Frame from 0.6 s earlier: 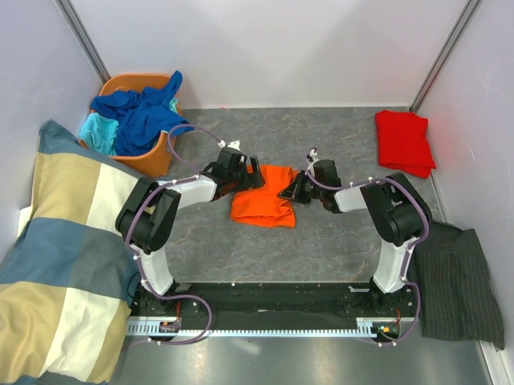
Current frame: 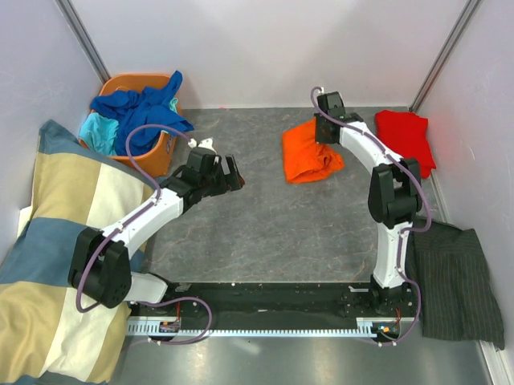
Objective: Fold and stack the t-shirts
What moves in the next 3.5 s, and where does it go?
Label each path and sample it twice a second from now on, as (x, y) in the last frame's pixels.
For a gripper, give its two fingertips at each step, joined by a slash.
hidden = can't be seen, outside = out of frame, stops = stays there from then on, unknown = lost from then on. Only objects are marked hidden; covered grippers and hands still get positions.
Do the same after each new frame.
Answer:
orange t-shirt: (311, 152) (343, 143) (369, 134) (386, 129) (396, 137) (402, 141) stops
robot's left gripper: (220, 187)/(243, 181) (216, 200)/(239, 195) (215, 204)/(238, 198) (215, 205)/(238, 199) (217, 209)/(240, 203) (219, 210)/(242, 204) (219, 204)/(243, 199) (207, 192)/(231, 188)
robot's right gripper: (323, 141)/(323, 141) (361, 134)/(361, 134) (380, 111)/(380, 111) (394, 113)/(394, 113) (418, 124)/(418, 124) (411, 135)/(436, 135) (393, 110)/(422, 118) (353, 165)/(381, 174)

